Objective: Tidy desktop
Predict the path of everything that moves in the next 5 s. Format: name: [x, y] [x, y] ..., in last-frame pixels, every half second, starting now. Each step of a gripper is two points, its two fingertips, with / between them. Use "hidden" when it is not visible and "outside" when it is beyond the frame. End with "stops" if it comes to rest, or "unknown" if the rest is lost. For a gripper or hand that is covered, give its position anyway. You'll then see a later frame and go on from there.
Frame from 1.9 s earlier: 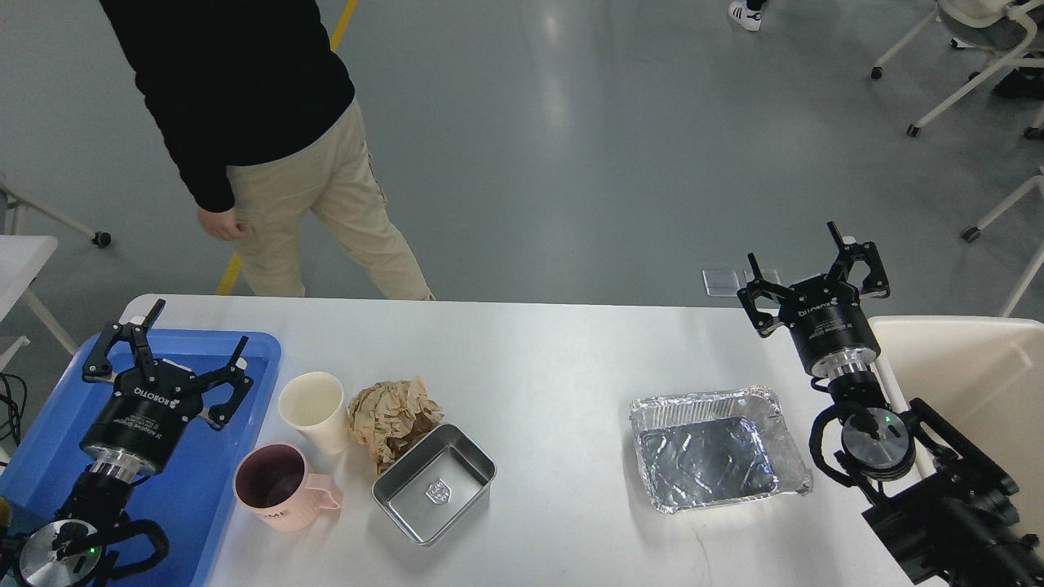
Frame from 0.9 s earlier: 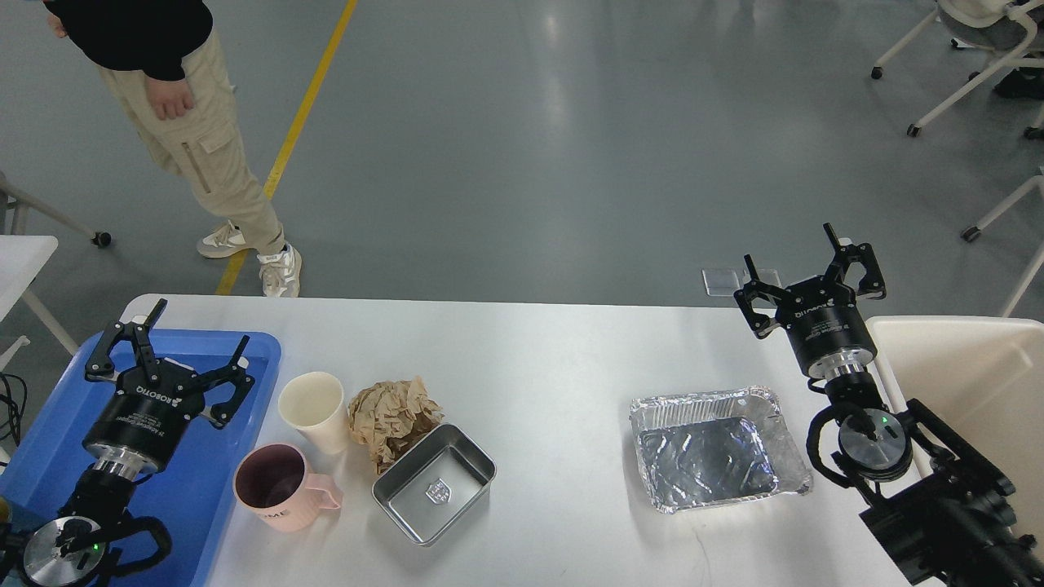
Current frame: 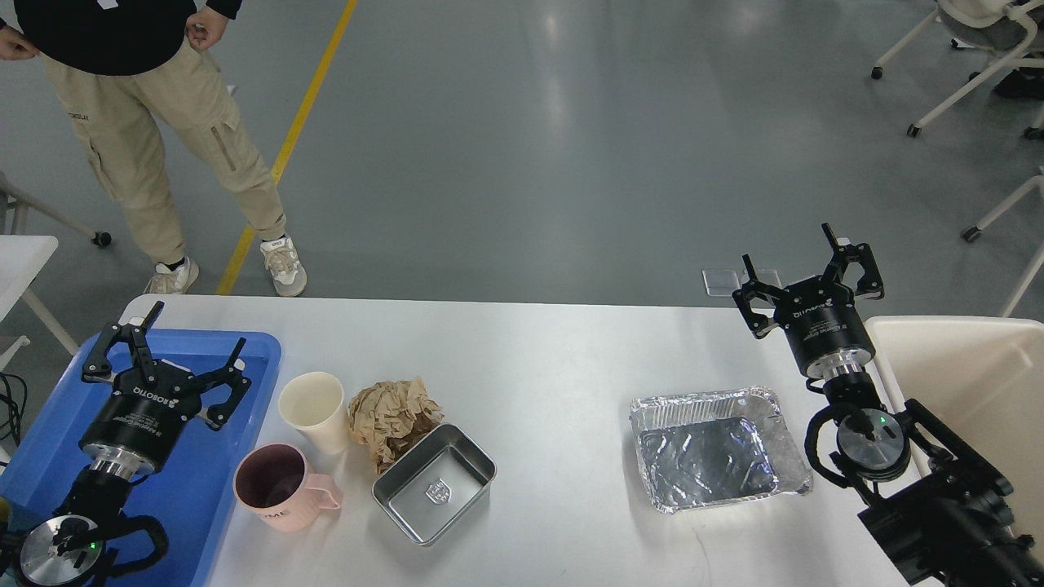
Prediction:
robot's left gripper: [172, 304]/[244, 337] [98, 269]/[162, 323] outside outside outside outside outside [6, 343]/outside [169, 427]/[104, 407] [257, 428]/[202, 401] [275, 451]/[224, 420]
robot's right gripper: [818, 220]/[748, 249] [806, 222]/[735, 250] [788, 223]/[718, 252] [793, 234]/[723, 263] [792, 238]/[722, 267] [786, 236]/[715, 264] [780, 237]/[710, 266] [770, 235]/[699, 263] stops

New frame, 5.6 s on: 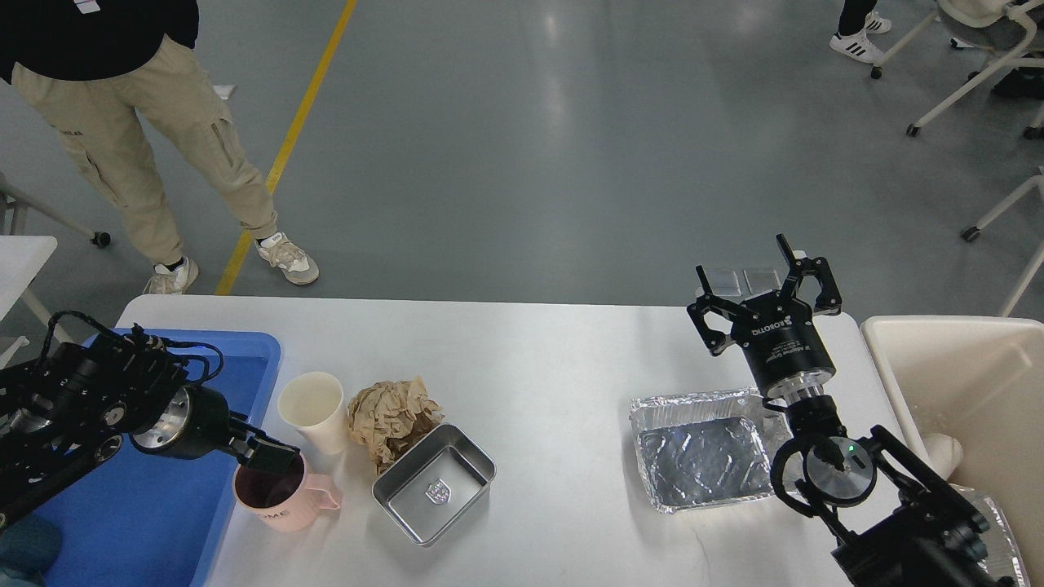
pink mug: [284, 488] [284, 488] [285, 489] [293, 499] [246, 460] [170, 409] [87, 422] [55, 479] [98, 528] [117, 539] [119, 532]
robot's left gripper: [296, 449]/[249, 420] [287, 456]/[258, 434] [276, 462]/[270, 456] [273, 468]/[273, 467] [259, 438]/[258, 437] [160, 362]/[158, 361] [37, 400]/[35, 399] [15, 454]/[13, 452] [74, 497]/[71, 495] [99, 514]/[87, 504] [132, 483]/[80, 457]

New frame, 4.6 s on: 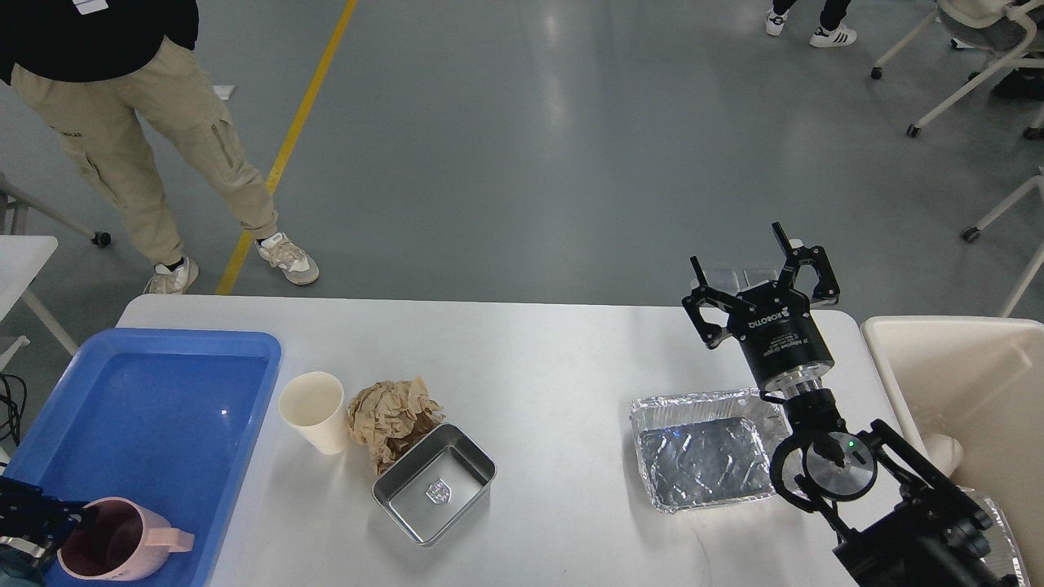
robot's left gripper: [100, 515]/[86, 503] [134, 463]/[80, 440] [107, 318]/[62, 355] [102, 365]/[72, 425] [25, 367]/[12, 443] [31, 359]/[17, 432] [131, 374]/[77, 401] [225, 389]/[171, 382] [296, 397]/[248, 368] [391, 392]/[355, 344] [452, 458]/[425, 400]

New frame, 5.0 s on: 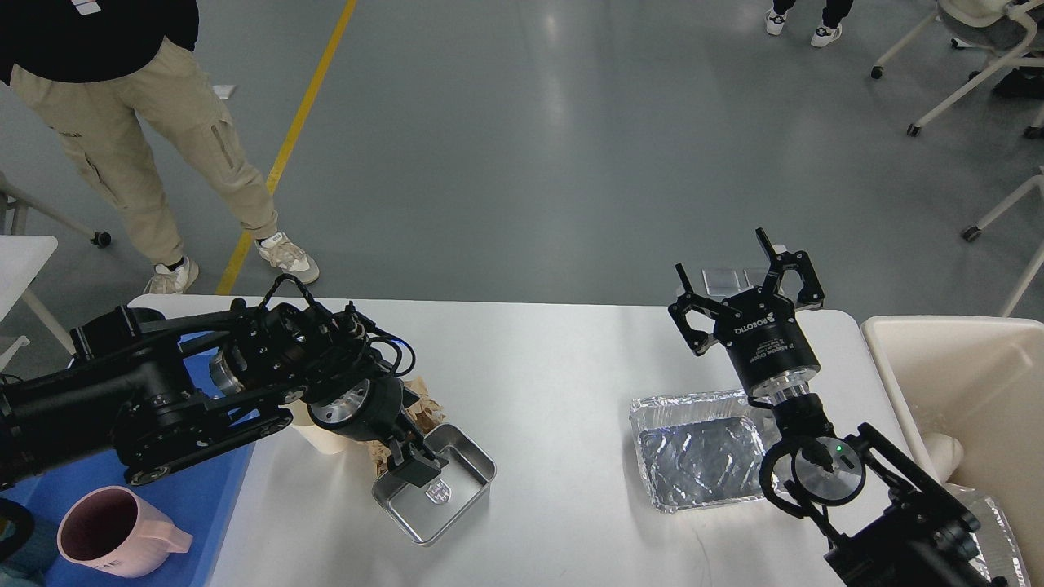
small steel tray: [434, 484] [434, 484] [434, 484] [434, 484] [434, 484] [434, 484] [435, 480] [446, 472] [472, 444] [463, 371] [244, 244]
robot's left gripper: [451, 457]/[423, 400] [487, 476]/[458, 420] [522, 507]/[492, 449] [514, 524]/[484, 467] [489, 519]/[460, 472] [484, 509]/[467, 481] [469, 513]/[466, 508] [469, 508]/[469, 508] [500, 471]/[500, 471] [488, 383]/[487, 382] [284, 242]/[282, 241]

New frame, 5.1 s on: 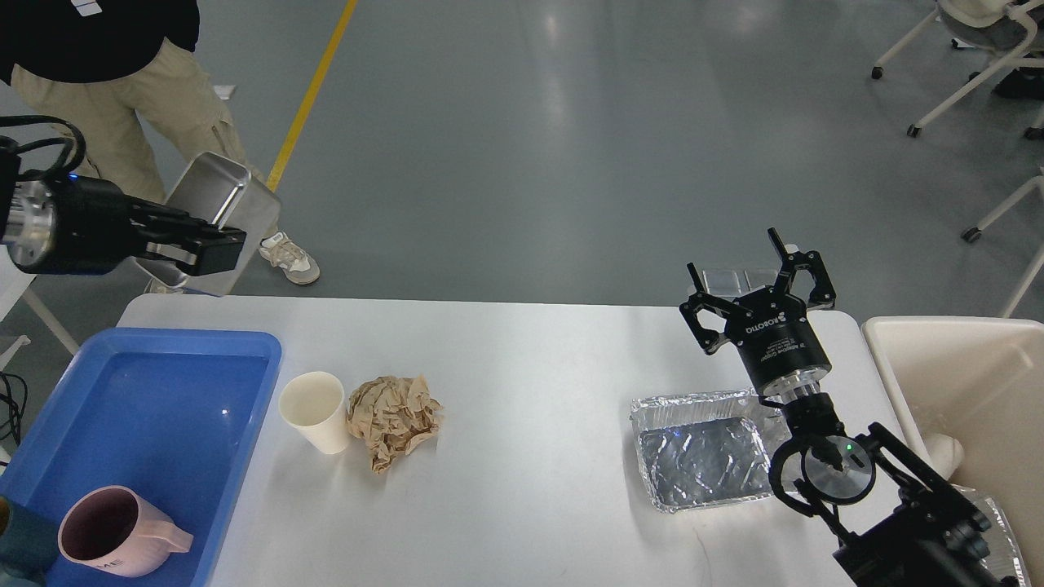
small steel tray: [207, 223] [67, 278] [37, 338] [92, 384] [130, 406] [153, 415] stops
robot's left gripper: [242, 232]/[241, 231] [123, 297]/[122, 296] [53, 356]/[51, 356] [135, 392]/[133, 391] [168, 411]/[166, 410] [202, 419]/[164, 410] [232, 386]/[179, 387] [238, 254]/[215, 287] [91, 146]/[129, 201] outside/[39, 240] outside/[41, 283]

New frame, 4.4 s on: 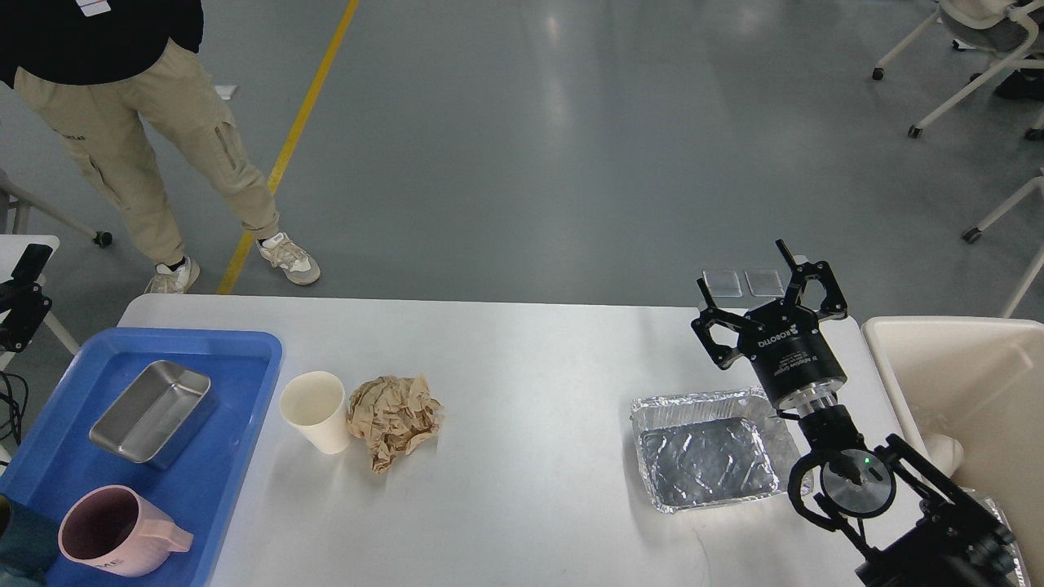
robot's left gripper: outside/[42, 232] outside/[32, 275] [69, 292]/[125, 342] [118, 293]/[166, 346] [120, 289]/[173, 340] [116, 274]/[173, 326] [113, 267]/[170, 320] [126, 263]/[182, 317] [140, 247]/[194, 302] [155, 244]/[207, 300] [159, 245]/[211, 300]
robot's right gripper: [772, 235]/[701, 271] [768, 238]/[697, 273] [771, 233]/[701, 269] [773, 233]/[704, 270] [785, 231]/[716, 268] [800, 230]/[730, 265] [818, 220]/[753, 265] [855, 255]/[833, 315] [952, 357]/[979, 409] [1013, 357]/outside [970, 376]/[1011, 418]

